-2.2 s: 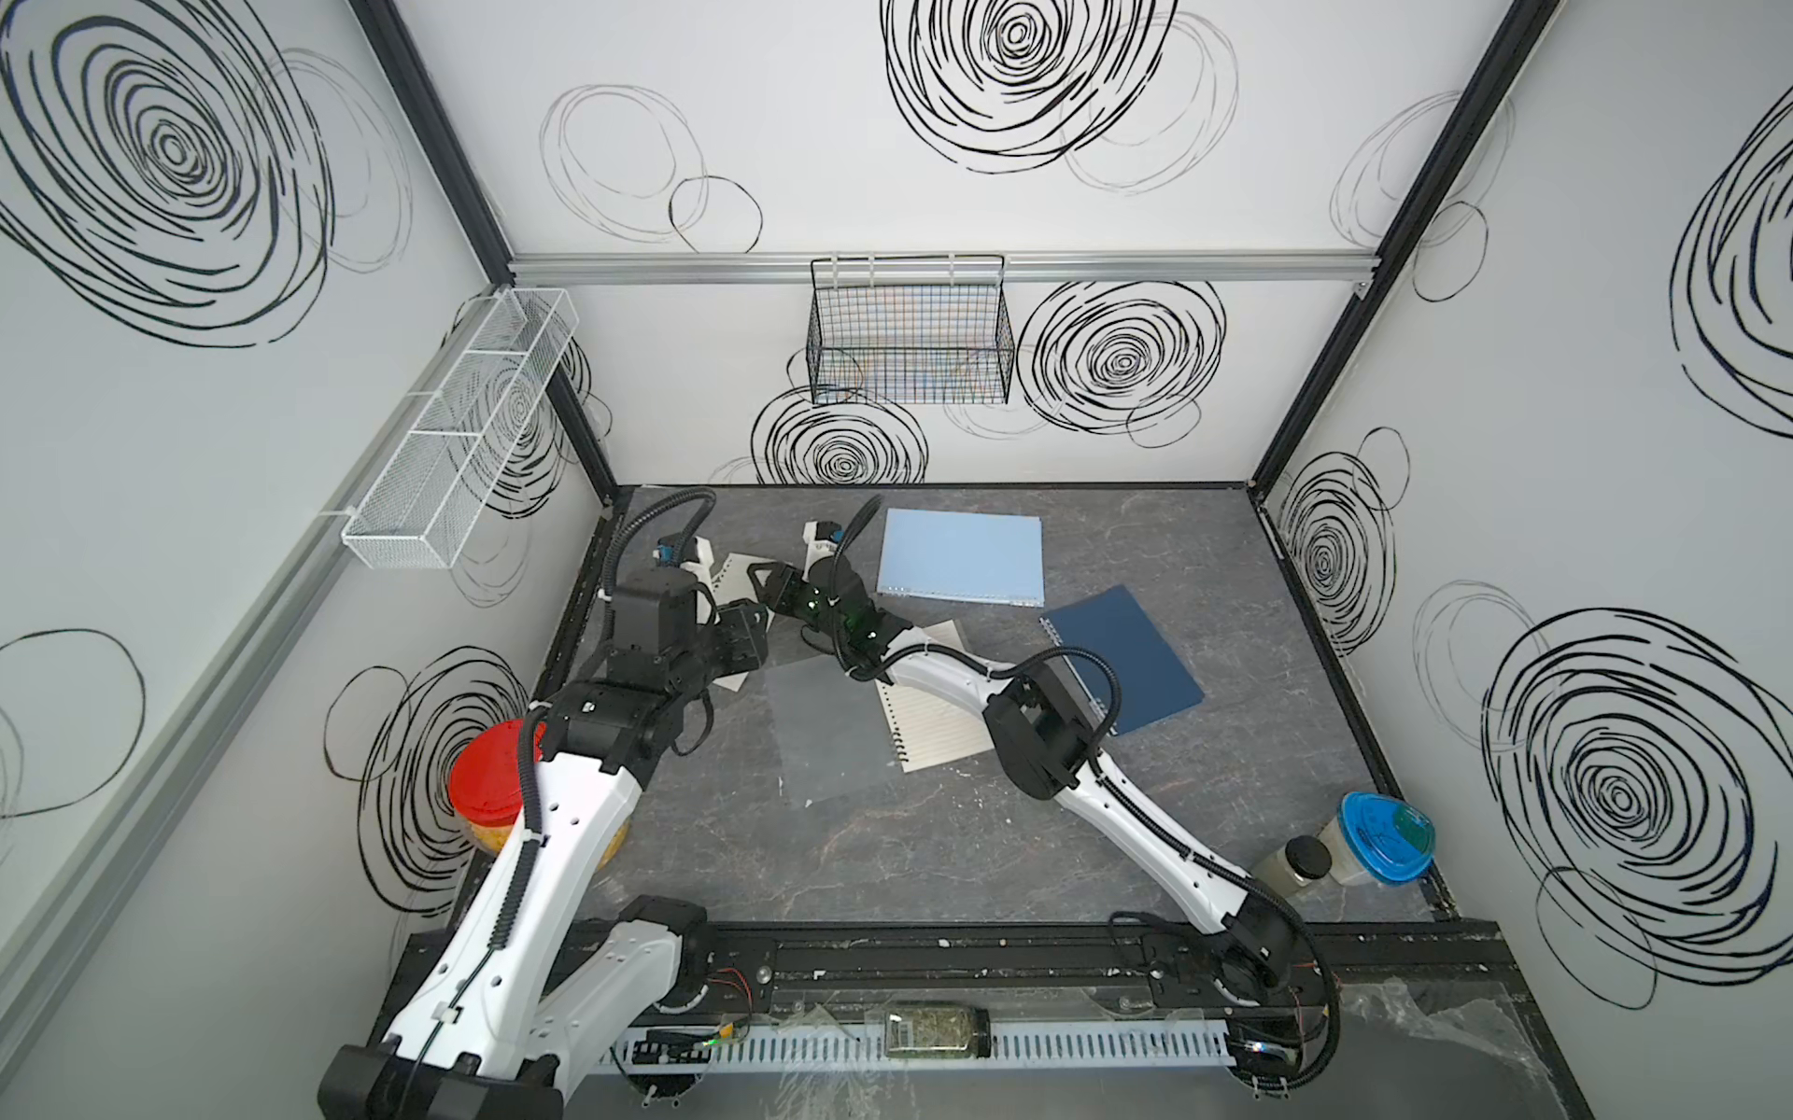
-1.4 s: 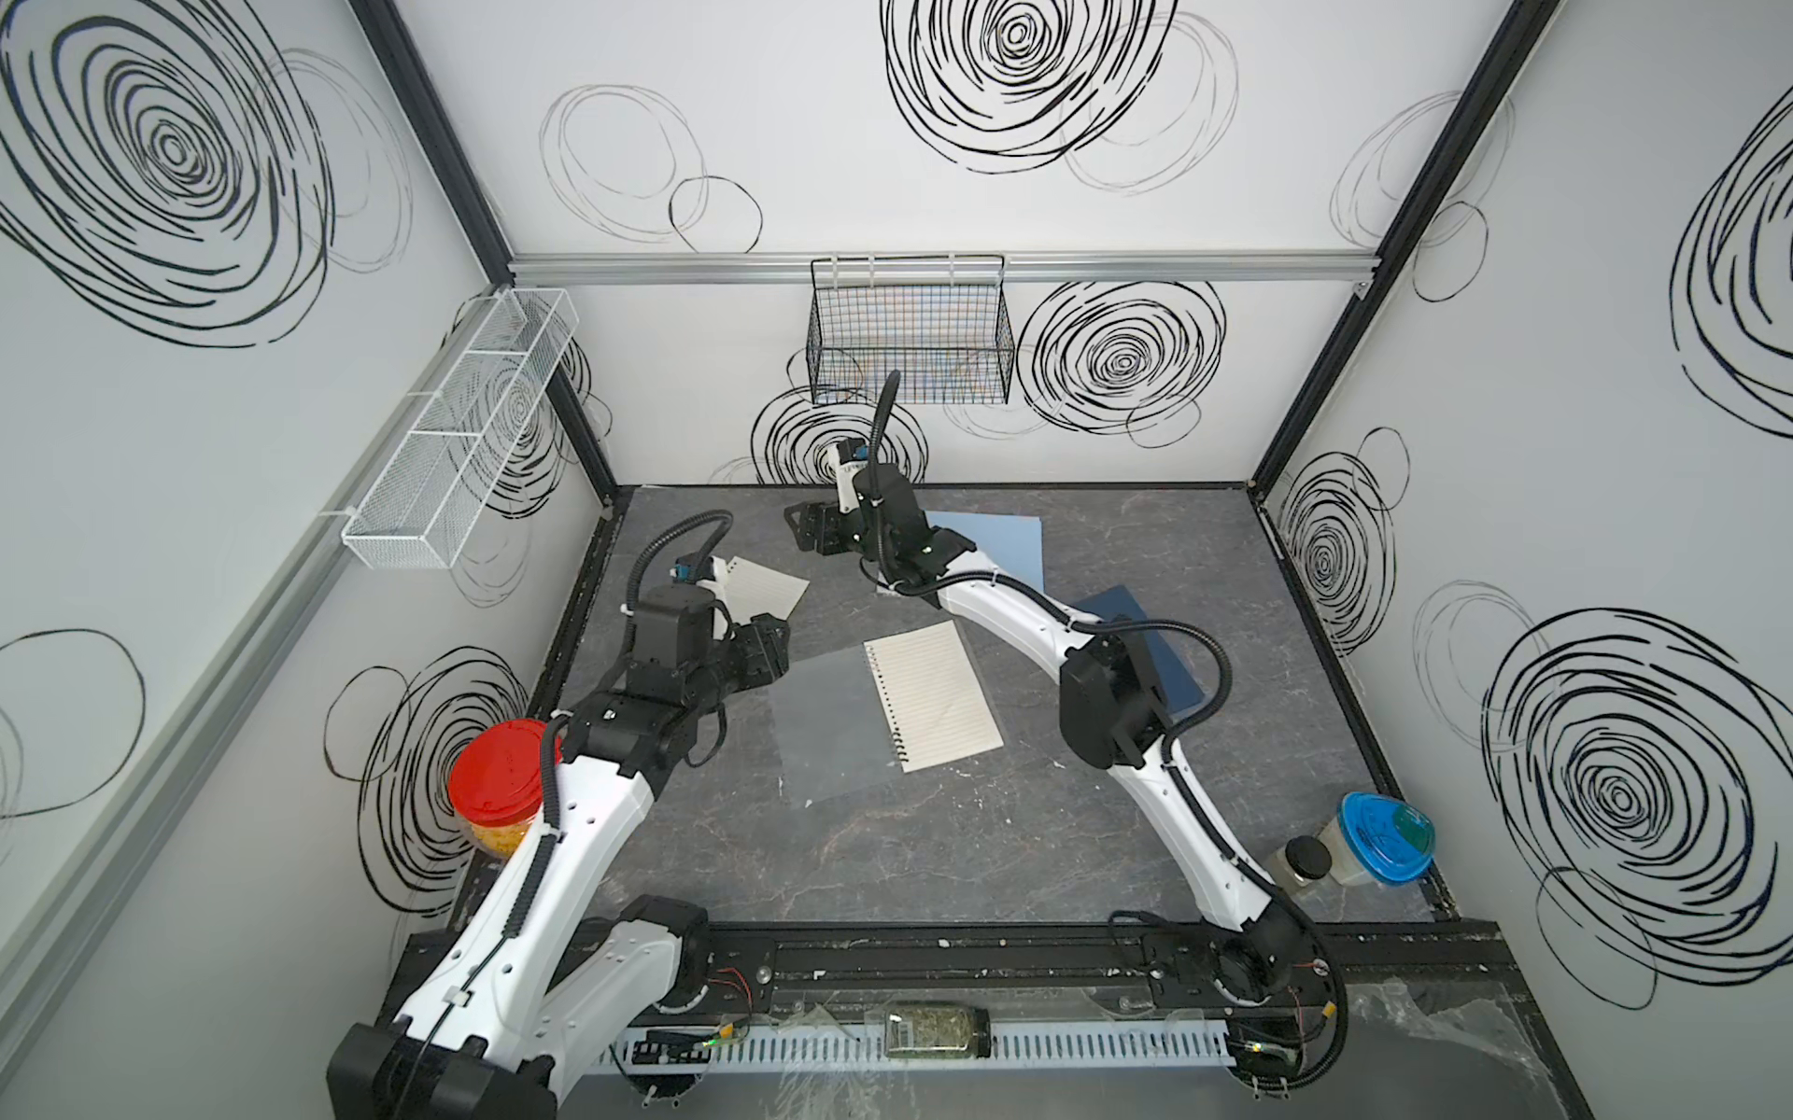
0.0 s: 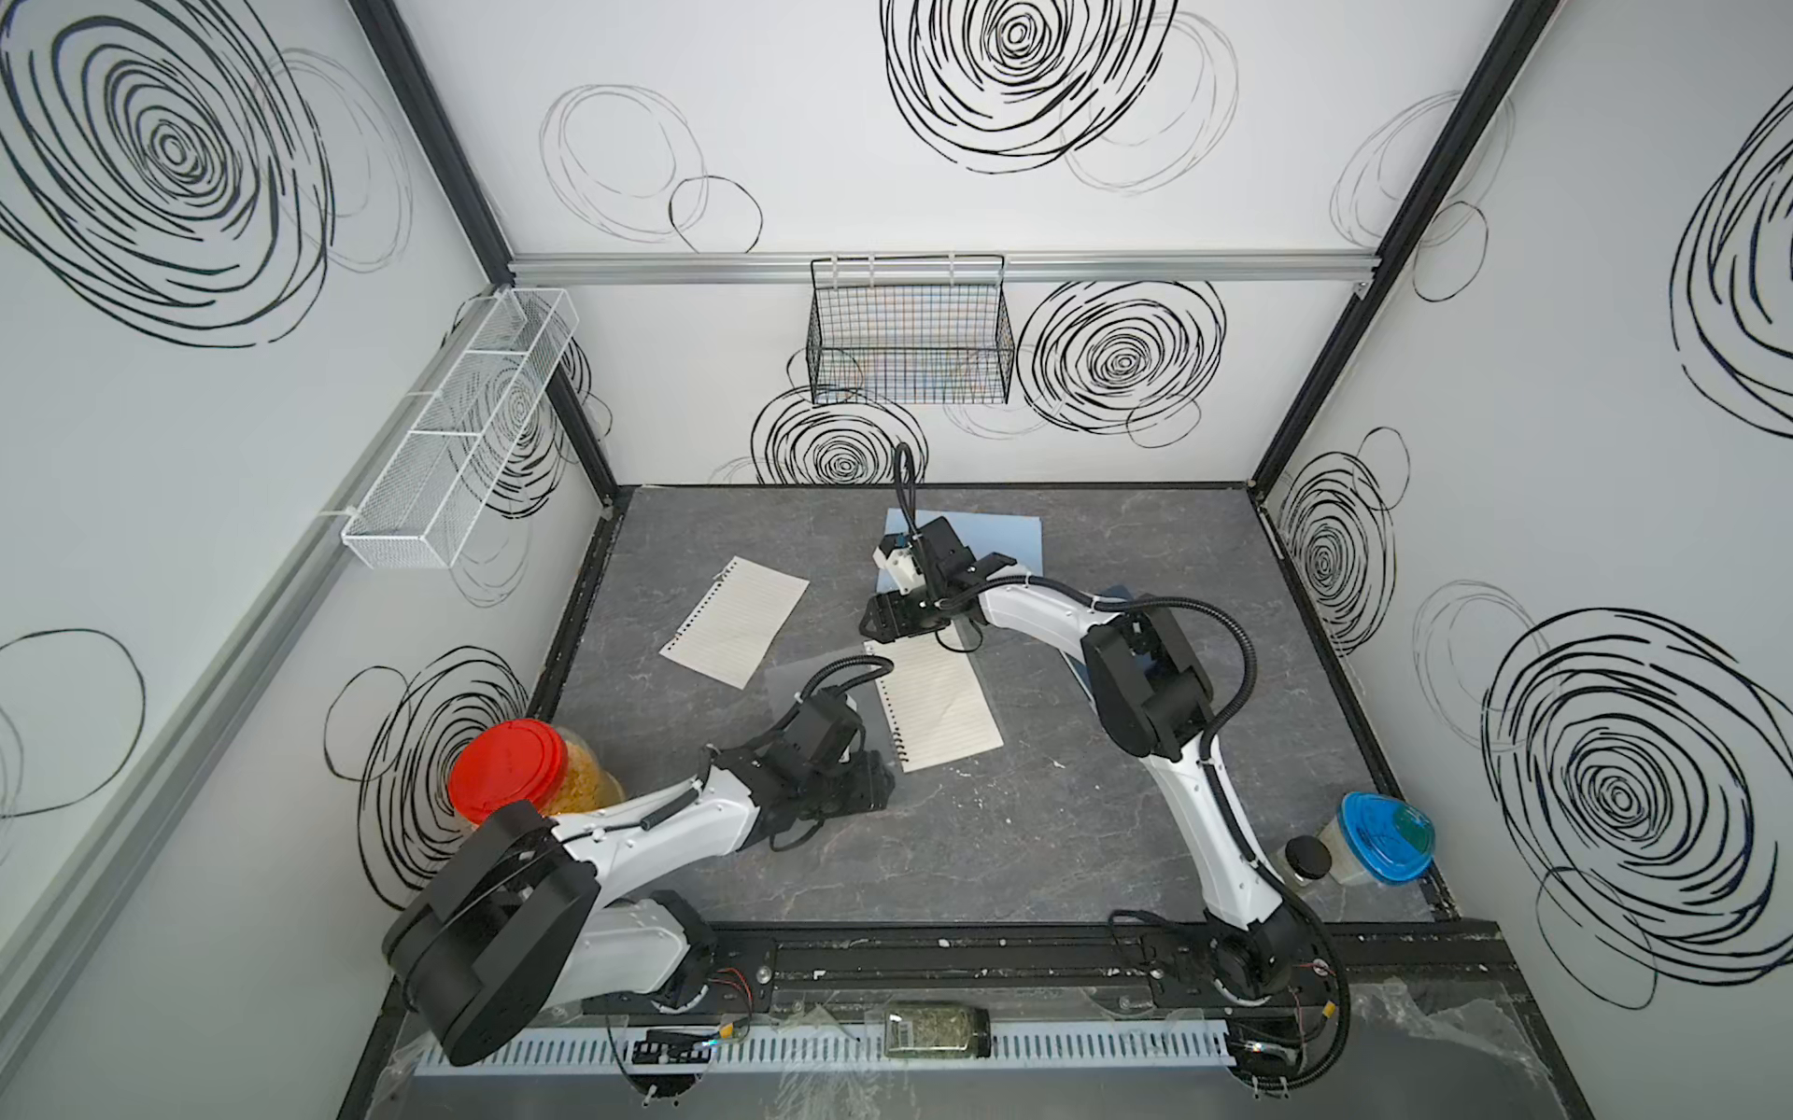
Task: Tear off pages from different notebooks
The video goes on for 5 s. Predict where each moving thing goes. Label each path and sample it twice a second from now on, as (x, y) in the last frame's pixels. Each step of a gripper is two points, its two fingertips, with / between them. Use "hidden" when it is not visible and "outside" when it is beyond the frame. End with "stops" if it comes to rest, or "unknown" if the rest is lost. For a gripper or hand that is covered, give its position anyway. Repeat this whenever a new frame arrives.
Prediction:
cream spiral notebook with translucent cover: (883, 711) (898, 725) (910, 736) (915, 735) (913, 720) (908, 721) (905, 724) stops
robot's left gripper: (857, 789)/(893, 782) (855, 768)/(889, 760) (891, 763)/(926, 763) (912, 816)/(948, 822) (883, 778)/(917, 775) (831, 756)/(866, 751) (784, 753)/(821, 742) (816, 714)/(851, 709) (831, 700)/(867, 696) (829, 707)/(865, 704) (823, 712)/(858, 706)
robot's right gripper: (863, 628)/(898, 621) (920, 654)/(957, 653) (965, 681)/(1003, 686) (964, 677)/(1002, 683) (972, 684)/(1011, 690) (959, 734)/(1000, 740) (948, 778)/(987, 787) (965, 713)/(997, 721) (898, 726)/(914, 726) (899, 743)/(914, 743) (924, 690)/(958, 696)

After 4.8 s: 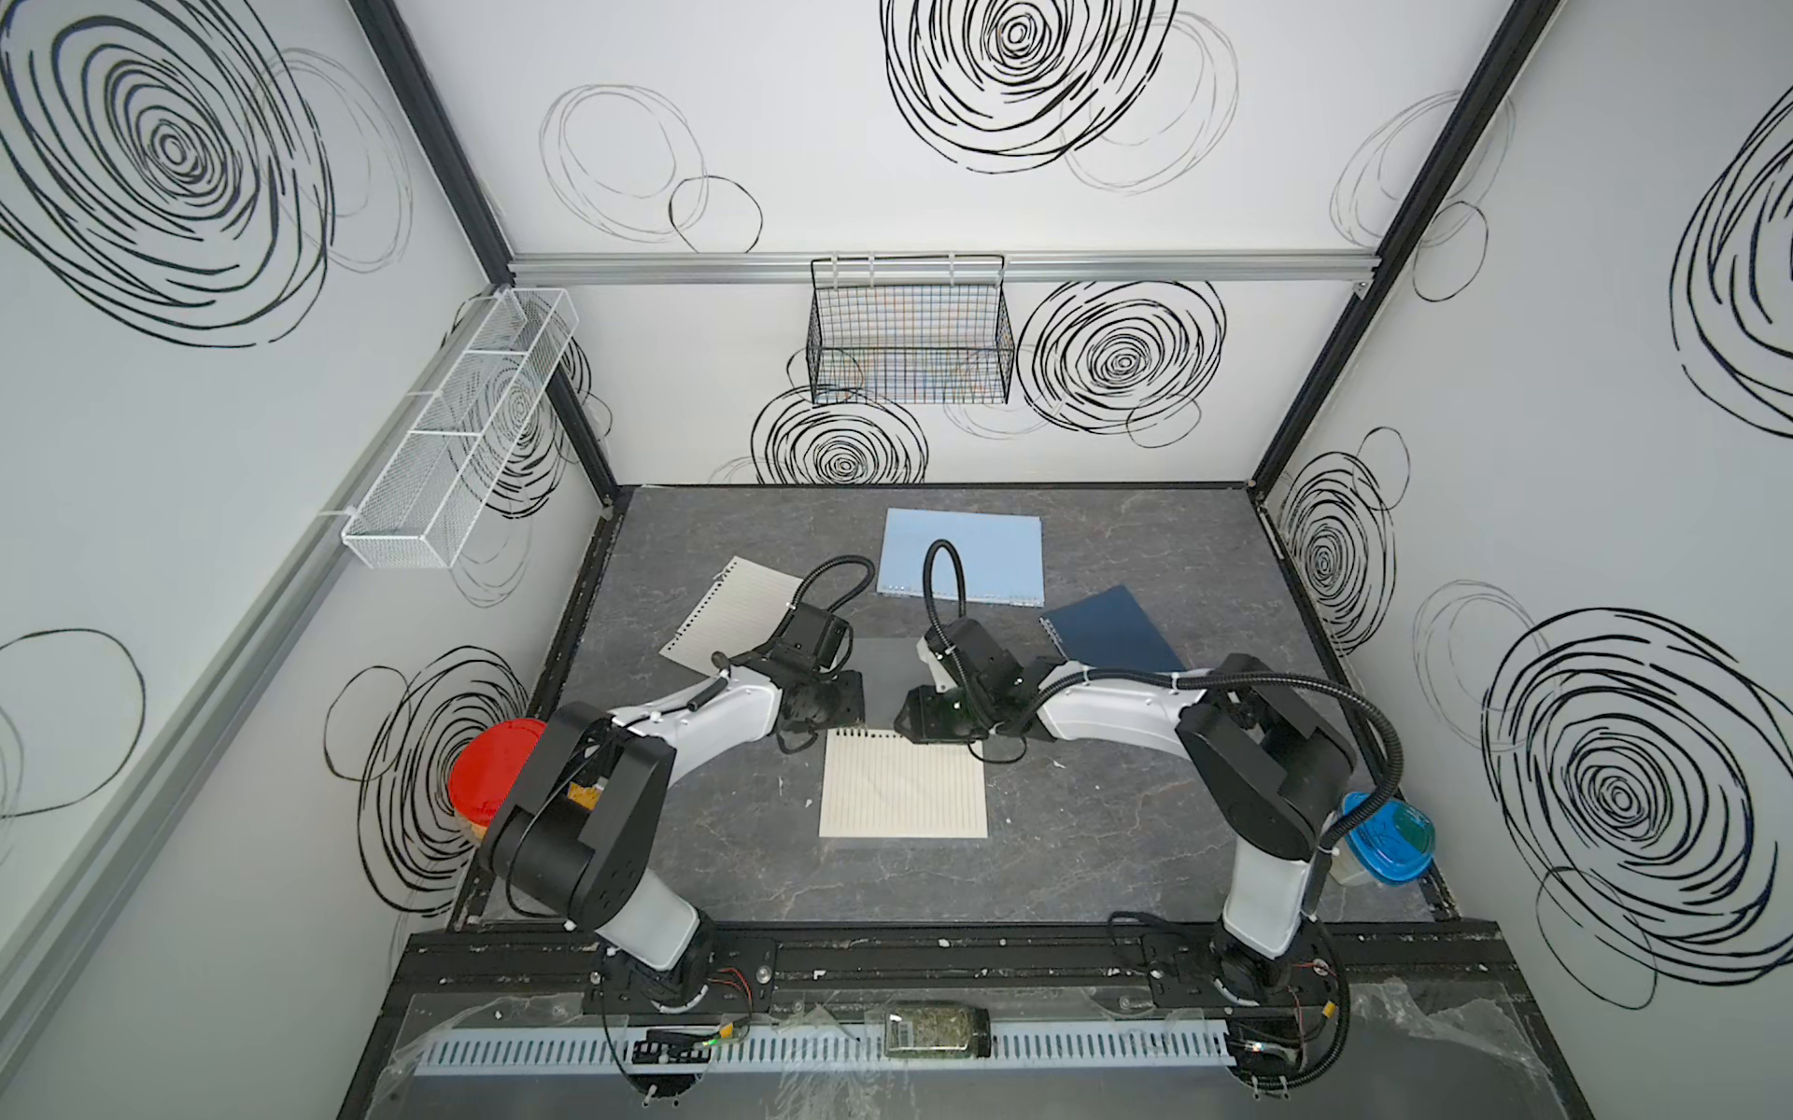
robot's right gripper: (898, 723)/(924, 724) (964, 700)/(1001, 715) (955, 705)/(989, 724) (951, 695)/(978, 718) (940, 688)/(963, 710) (952, 701)/(987, 717) (950, 731)/(985, 748) (954, 719)/(989, 735) (948, 707)/(983, 721) (945, 692)/(980, 706) (940, 679)/(974, 691)

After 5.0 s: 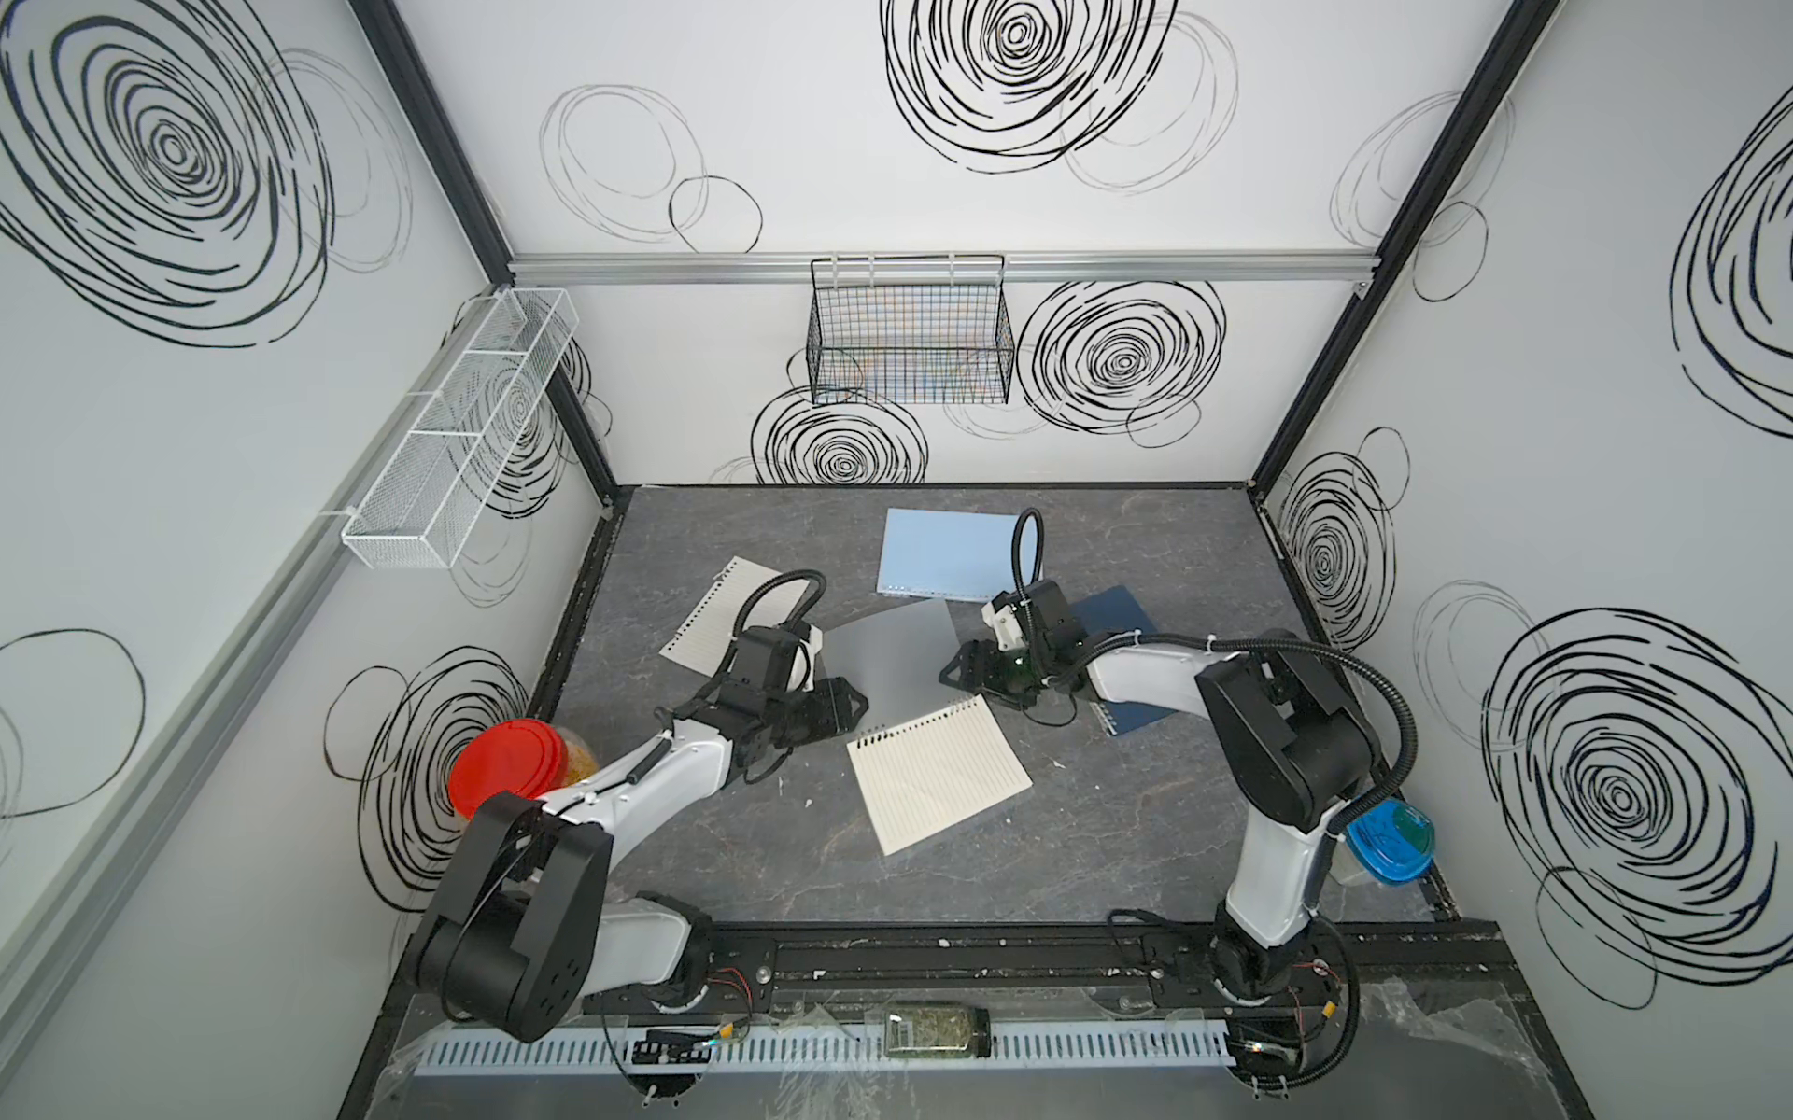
robot's left gripper: (840, 713)/(868, 705) (843, 704)/(871, 697) (850, 691)/(878, 686) (867, 685)/(892, 683) (860, 687)/(866, 687) (848, 686)/(849, 686) (821, 685)/(827, 683) (820, 682)/(845, 677) (819, 677)/(847, 673) (831, 679)/(862, 677) (859, 682)/(892, 685)
robot's right gripper: (940, 679)/(974, 691) (936, 671)/(970, 683) (935, 671)/(970, 681) (935, 671)/(969, 682) (934, 670)/(969, 680) (935, 662)/(971, 672) (946, 670)/(982, 679) (943, 718)/(980, 729) (955, 744)/(993, 756) (961, 715)/(997, 730) (970, 671)/(1003, 689)

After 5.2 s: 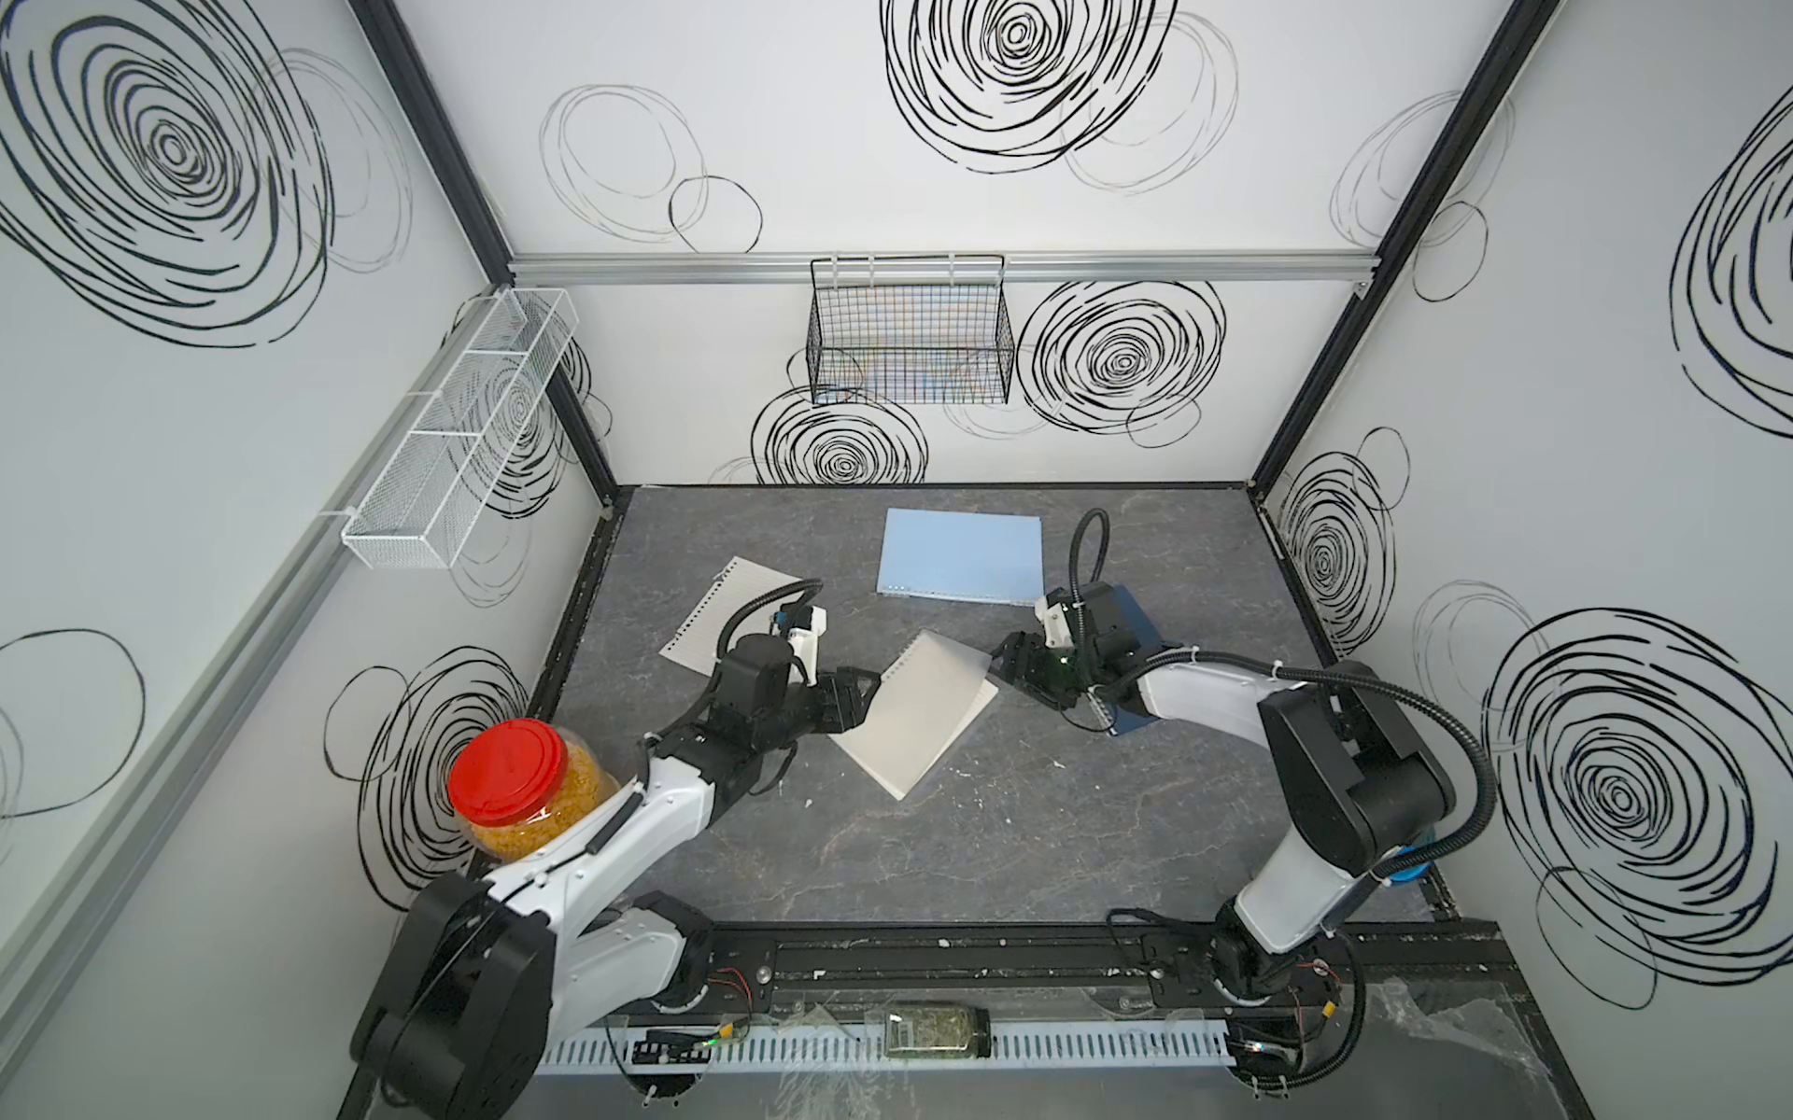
robot's left gripper: (844, 680)/(878, 678) (858, 666)/(889, 661) (870, 678)/(900, 677) (871, 698)/(899, 695) (888, 688)/(910, 683) (893, 698)/(900, 697) (883, 700)/(884, 700) (879, 692)/(880, 692) (880, 689)/(881, 689) (895, 652)/(896, 652) (910, 629)/(911, 629)
robot's right gripper: (982, 664)/(1014, 683) (978, 706)/(1015, 721) (943, 720)/(980, 733) (935, 707)/(970, 721) (933, 706)/(967, 719) (932, 704)/(965, 718) (938, 710)/(970, 725) (939, 715)/(973, 731) (942, 709)/(981, 720) (933, 632)/(977, 606) (966, 640)/(999, 597)

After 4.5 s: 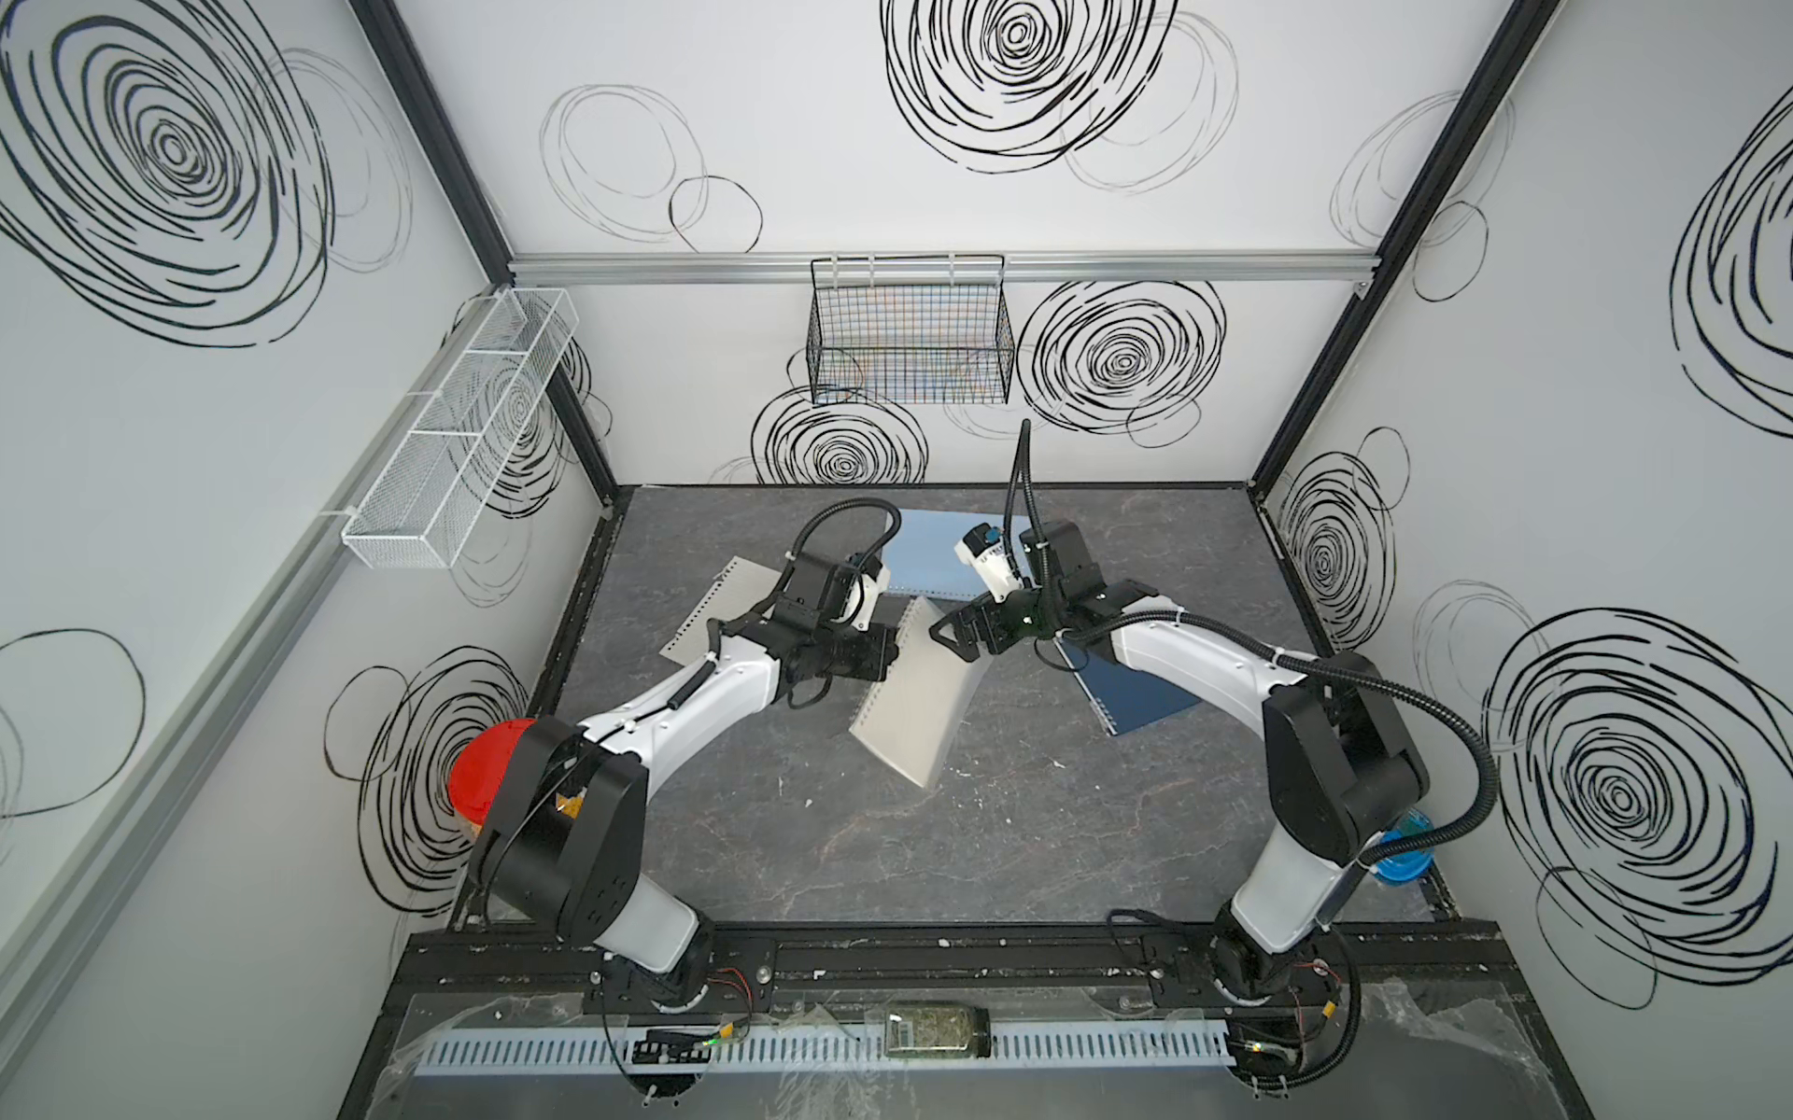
cream spiral notebook with translucent cover: (919, 694) (928, 702) (937, 710) (939, 702) (931, 687) (924, 667) (1019, 596) (1132, 551) (1168, 557) stops
robot's left gripper: (895, 652)/(896, 652) (910, 629)/(911, 629) (930, 659)/(931, 660) (930, 650)/(931, 650) (925, 641)/(926, 642) (901, 603)/(927, 621) (854, 557)/(892, 570) (856, 605)/(894, 617) (850, 629)/(890, 640) (849, 633)/(891, 644) (843, 647)/(889, 653)
robot's right gripper: (933, 632)/(977, 606) (966, 640)/(999, 597) (965, 623)/(986, 571) (964, 658)/(975, 610) (962, 644)/(966, 615) (964, 630)/(965, 627) (1050, 569)/(1052, 568) (1207, 536)/(1209, 538) (1229, 543)/(1255, 569) (1161, 548)/(1203, 567) (1106, 616)/(1150, 629)

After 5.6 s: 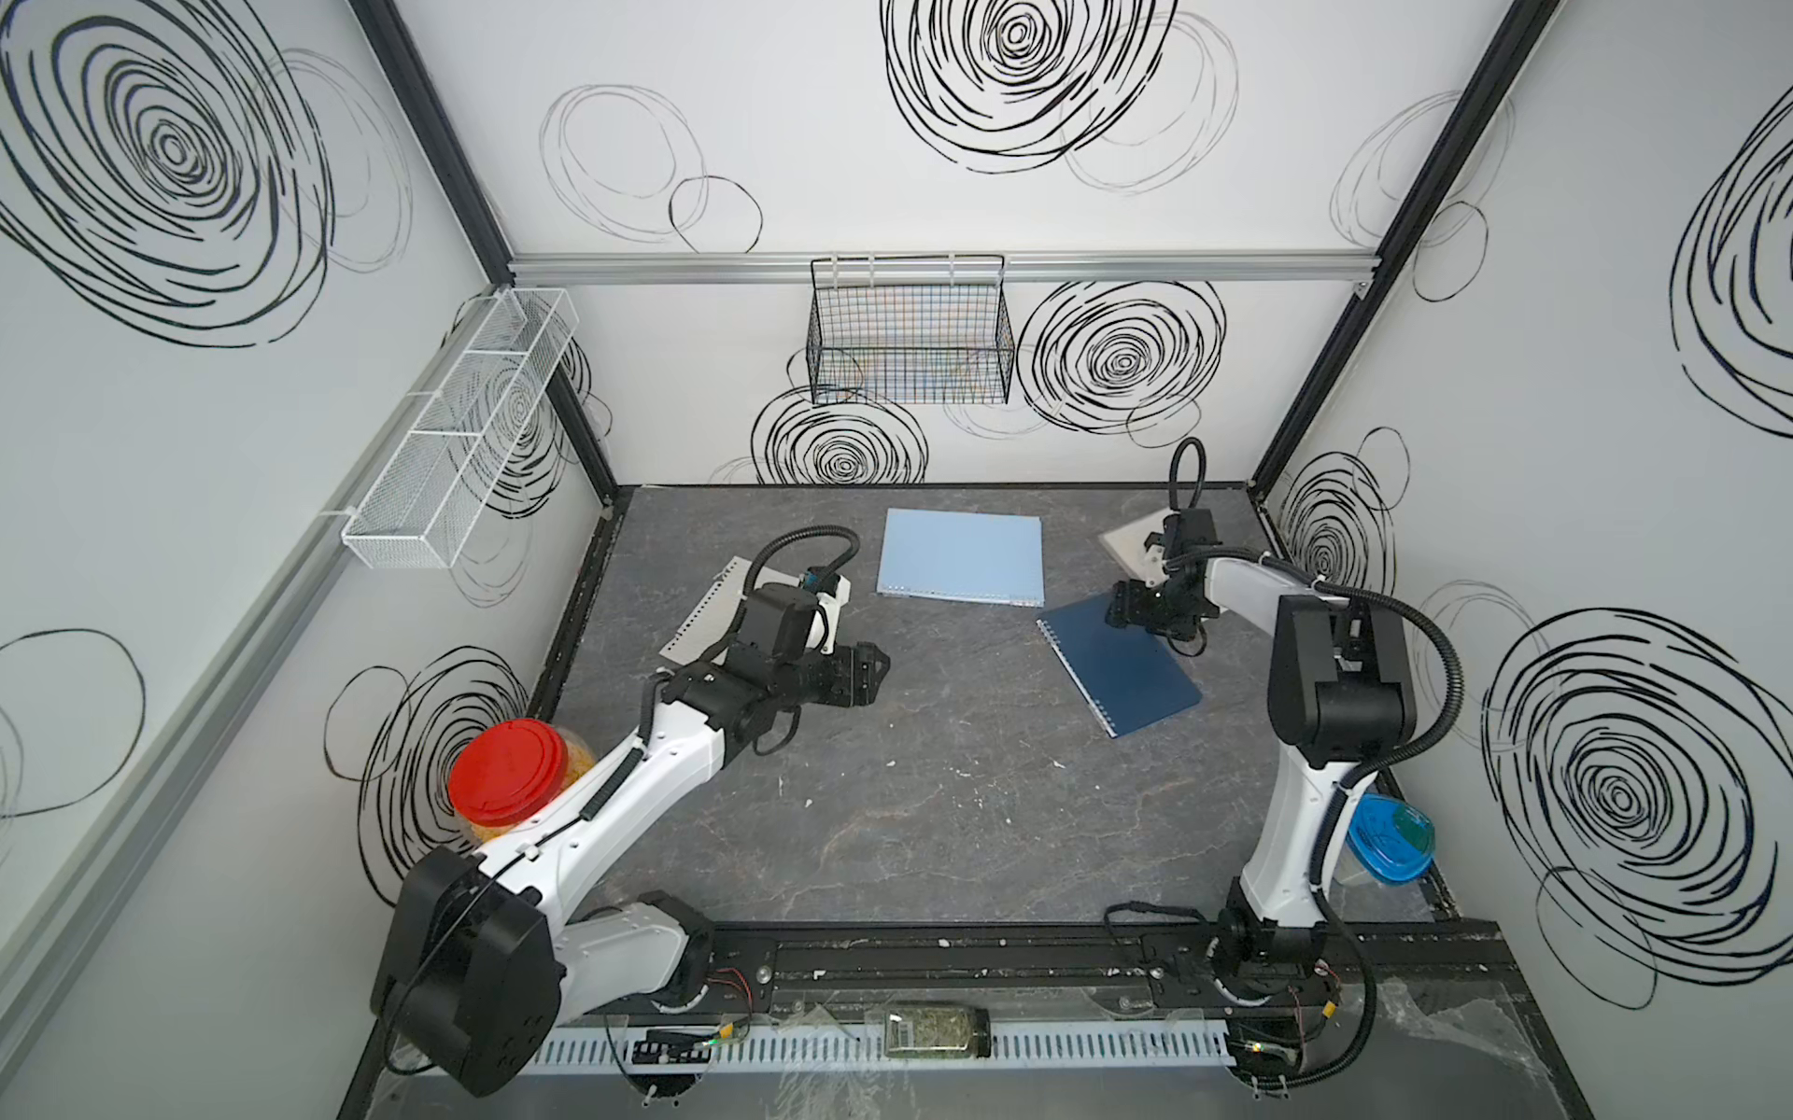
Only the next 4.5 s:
dark blue spiral notebook: (1121, 661) (1105, 669) (1056, 706) (1026, 730) (1025, 731) (1000, 736) (947, 736) (947, 736) (986, 734) (1005, 726)
robot's left gripper: (842, 660)/(889, 664) (856, 669)/(904, 674) (875, 696)/(918, 695) (922, 735)/(965, 739) (939, 755)/(981, 762) (914, 728)/(953, 727) (879, 697)/(916, 692) (879, 730)/(916, 728) (927, 743)/(964, 744) (928, 702)/(965, 699)
robot's right gripper: (1106, 620)/(1151, 629) (1108, 624)/(1148, 630) (1043, 658)/(1077, 665) (1032, 676)/(1069, 686) (1073, 694)/(1111, 711) (999, 697)/(1035, 706) (952, 700)/(988, 709) (955, 702)/(992, 711) (976, 704)/(1018, 712) (970, 699)/(1012, 705)

